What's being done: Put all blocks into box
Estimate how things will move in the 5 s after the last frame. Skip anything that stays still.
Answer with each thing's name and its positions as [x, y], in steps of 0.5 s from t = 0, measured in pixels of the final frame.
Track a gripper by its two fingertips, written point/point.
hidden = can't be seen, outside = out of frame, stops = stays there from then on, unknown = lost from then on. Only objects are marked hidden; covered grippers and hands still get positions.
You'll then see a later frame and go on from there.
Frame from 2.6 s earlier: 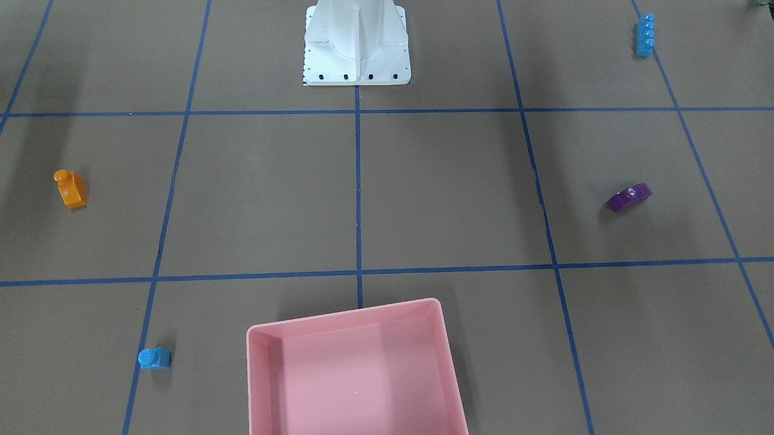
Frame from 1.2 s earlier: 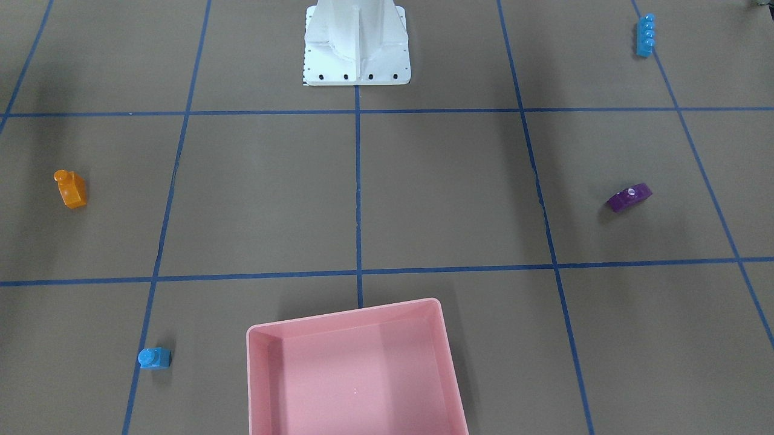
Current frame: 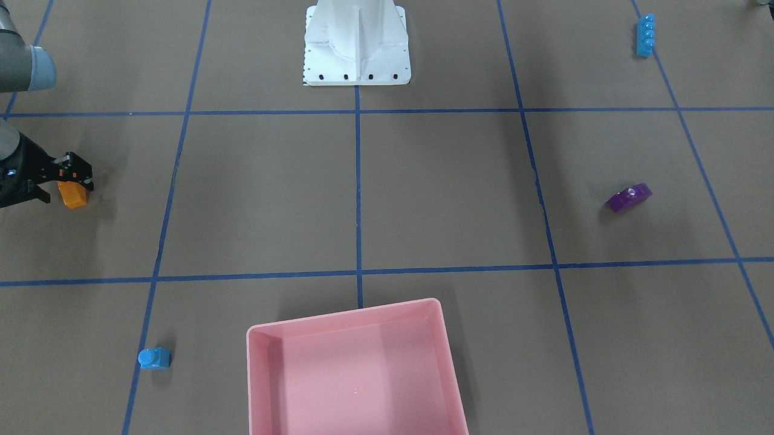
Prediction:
orange block: [70, 190] [70, 190] [78, 198] [92, 210] [150, 259] [227, 322] [252, 345] [264, 358] [277, 371] stops
robot's left gripper: outside outside outside outside outside outside outside outside outside outside outside/[731, 117]
robot's right gripper: [91, 189]/[49, 201] [83, 182]/[60, 188] [81, 180]/[63, 184] [94, 193]/[77, 198] [161, 234]/[143, 239] [241, 305]/[222, 310] [280, 349]/[259, 352] [284, 359]/[262, 361] [297, 357]/[246, 363] [280, 341]/[221, 349] [188, 291]/[129, 302]

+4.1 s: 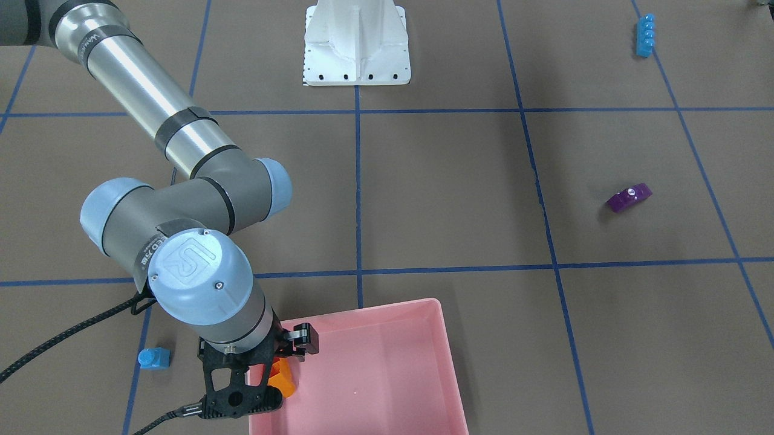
purple block: [629, 198] [629, 198] [629, 198] [629, 198] [629, 198] [629, 198] [629, 198] [624, 195] [617, 192] [583, 214] [525, 260]
robot's left gripper: outside outside [763, 144]/[722, 119] [717, 160]/[682, 132] [675, 192]/[642, 164] [650, 204]/[620, 176] [646, 208]/[617, 182] [637, 207]/[617, 189] [629, 200]/[617, 190] [597, 192]/[583, 188] [542, 228]/[527, 228]
robot's right gripper: [299, 356]/[242, 363] [265, 333]/[205, 342] [165, 272]/[106, 284] [65, 181]/[4, 196] [42, 152]/outside [42, 152]/outside [42, 153]/outside [42, 153]/outside [42, 153]/outside [44, 159]/outside [44, 165]/outside

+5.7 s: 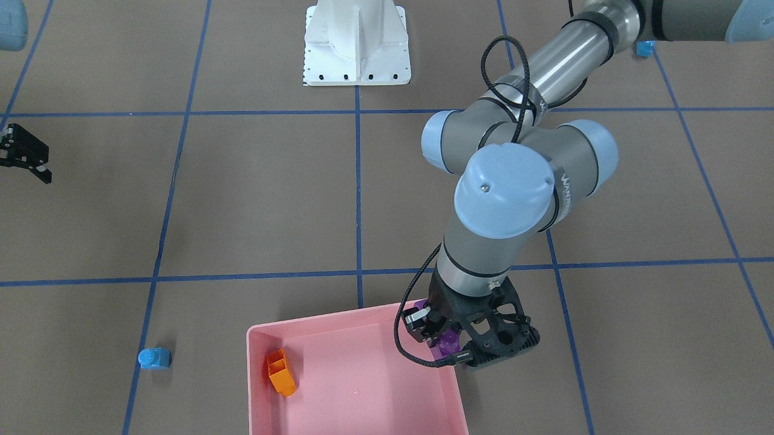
purple block: [438, 330] [428, 338] [419, 346] stops
small blue block: [154, 359] [154, 359] [154, 359] [154, 359] [154, 359] [154, 359] [165, 360] [212, 364] [258, 369] [295, 365] [324, 353]
robot's left gripper: [452, 334]/[432, 340] [433, 346]/[413, 354] [429, 311]/[377, 322] [498, 265]/[448, 261] [547, 223]/[500, 213] [548, 220]/[500, 210] [547, 220]/[500, 211] [554, 219]/[507, 209] [572, 203]/[527, 191] stops
robot's right gripper: [48, 180]/outside [53, 196]/outside [64, 236]/[2, 251] [84, 305]/[23, 320] [140, 341]/[85, 353] [173, 350]/[123, 360] [164, 359]/[142, 363] [167, 381]/[146, 383] [240, 385]/[216, 386] [318, 359]/[297, 360] [341, 347]/[310, 350]

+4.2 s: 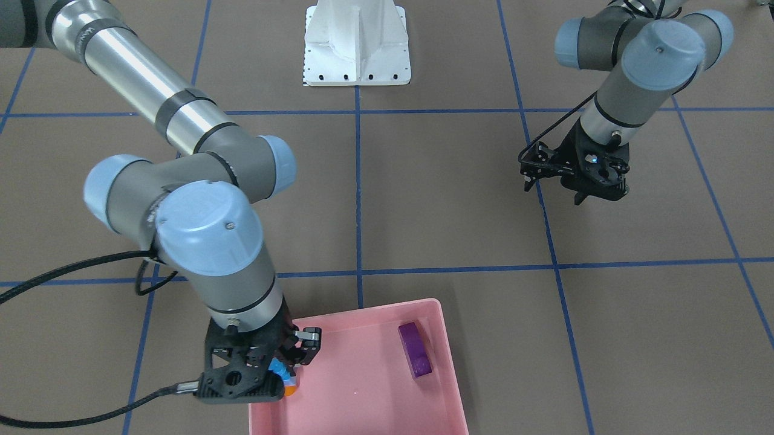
small blue block: [281, 371] [309, 359] [338, 347] stops
robot's left gripper: [574, 202]/[528, 189] [575, 202]/[529, 189] [578, 202]/[532, 189] [609, 177]/[564, 165] [662, 136]/[619, 126] [703, 89]/[662, 82] [715, 66]/[677, 59] [705, 61]/[669, 51] [691, 62]/[657, 52] [682, 57]/[649, 47] [676, 55]/[643, 45]
robot's right gripper: [288, 372]/[265, 373] [330, 352]/[308, 354] [353, 341]/[302, 347] [335, 318]/[276, 324] [226, 274]/[167, 282] [139, 228]/[79, 239] [104, 202]/[44, 214] [89, 193]/[31, 203] stops

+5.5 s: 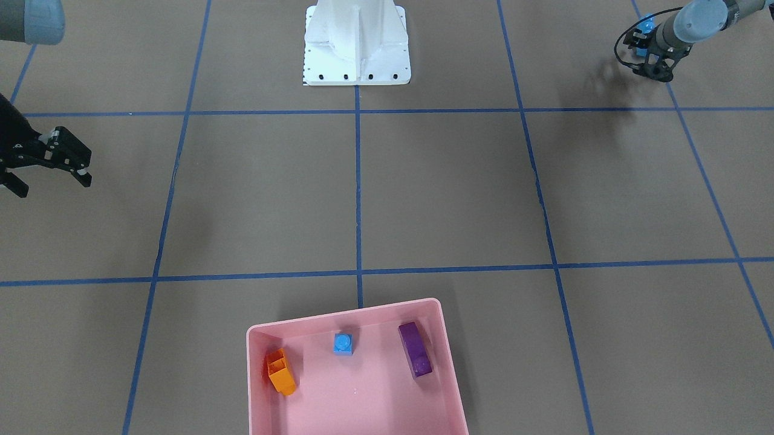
long blue block: [646, 35] [649, 32] [649, 28] [616, 19] [582, 28] [556, 74] [531, 121] [506, 169] [455, 255] [410, 331] [390, 362]
robot's left gripper: [663, 55]/[632, 46] [660, 53]/[643, 48] [655, 41]/[643, 37] [628, 24]/[615, 22] [592, 43]/[580, 41] [590, 83]/[577, 79] [583, 122]/[570, 118] [536, 176]/[519, 175] [449, 276]/[429, 282] [441, 344]/[421, 355] [420, 343]/[400, 354]
robot's right gripper: [88, 185]/[30, 195] [89, 182]/[31, 192] [91, 181]/[32, 191] [91, 181]/[32, 191] [89, 183]/[31, 193] [86, 184]/[27, 193] [80, 182]/[22, 190] [67, 177]/[9, 185] stops

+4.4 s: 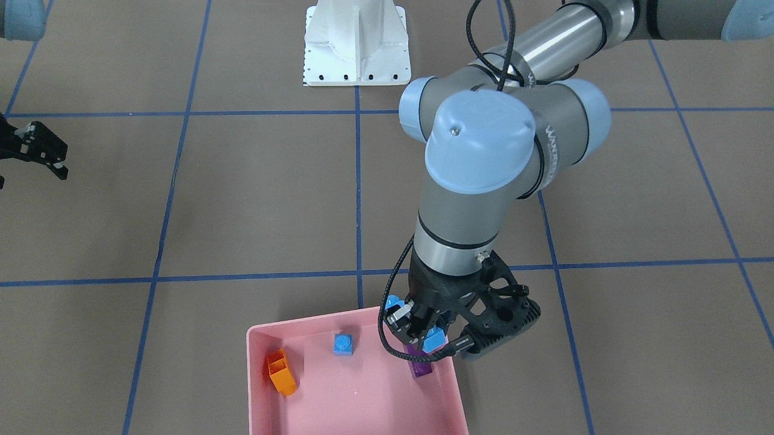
long blue block: [415, 324] [395, 354] [375, 385] [366, 399] stops
robot's left gripper: [438, 333]/[418, 343] [429, 348]/[411, 358] [416, 324]/[369, 347] [439, 284]/[386, 298] [545, 212]/[494, 209] [616, 195]/[565, 183] [680, 193]/[629, 174] [692, 192]/[640, 172] stops
robot's right gripper: [64, 177]/[5, 185] [64, 176]/[5, 185] [62, 177]/[3, 186] [23, 169]/outside outside outside outside outside outside outside outside

